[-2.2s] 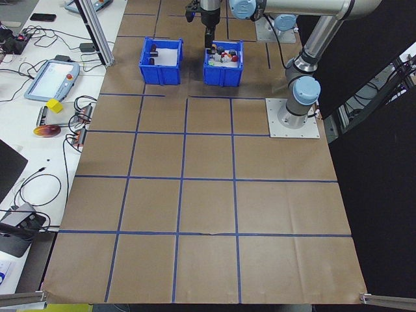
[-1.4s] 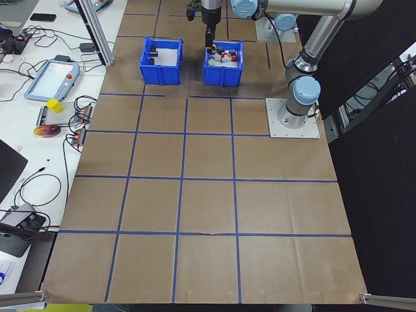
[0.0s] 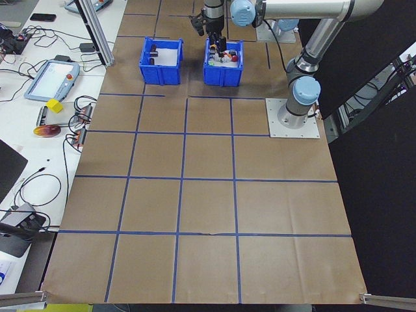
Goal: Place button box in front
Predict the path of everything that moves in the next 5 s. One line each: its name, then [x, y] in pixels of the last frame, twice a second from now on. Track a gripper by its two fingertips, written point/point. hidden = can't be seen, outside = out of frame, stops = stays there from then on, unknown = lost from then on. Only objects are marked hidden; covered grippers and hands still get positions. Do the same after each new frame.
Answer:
blue bin of colored buttons: [223, 63] [223, 63] [223, 63] [223, 63] [223, 63] [223, 63] [220, 61] [211, 57] [193, 56] [171, 56] [154, 57]
blue bin with white liner and dark parts: [161, 61] [161, 61] [161, 61] [161, 61] [161, 61] [160, 61] [156, 49] [146, 21] [154, 10] [169, 6] [181, 3]
left gripper: outside outside outside [166, 47]/[185, 47] [170, 49]/[183, 49] [173, 51]/[181, 51] [172, 41]/[176, 40] [163, 11]/[167, 11] outside outside outside
right gripper: [222, 55]/[216, 50] [227, 55]/[223, 50] [232, 56]/[230, 50] [238, 56]/[236, 50] [239, 57]/[237, 51] [239, 57]/[238, 53] [237, 55]/[235, 52] [229, 50]/[228, 46] [211, 48]/[209, 45] [189, 49]/[188, 45] [172, 49]/[171, 45]

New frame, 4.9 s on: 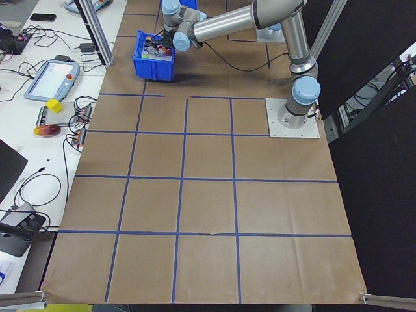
blue bin with white liner and dark parts: [180, 3] [187, 3] [193, 3] [199, 10] [204, 19] [209, 29] [212, 38] [215, 48] [216, 52] stops
left gripper: outside outside outside outside outside [224, 24]/[228, 24] [226, 30]/[230, 30] [228, 40]/[233, 40] [228, 43]/[235, 43] outside outside
right gripper: [172, 49]/[170, 45] [173, 50]/[172, 45] [175, 50]/[173, 45] [181, 52]/[179, 46] [188, 54]/[187, 49] [195, 56]/[194, 51] [197, 58]/[197, 52] [197, 59]/[197, 54] [199, 57]/[199, 52] stops

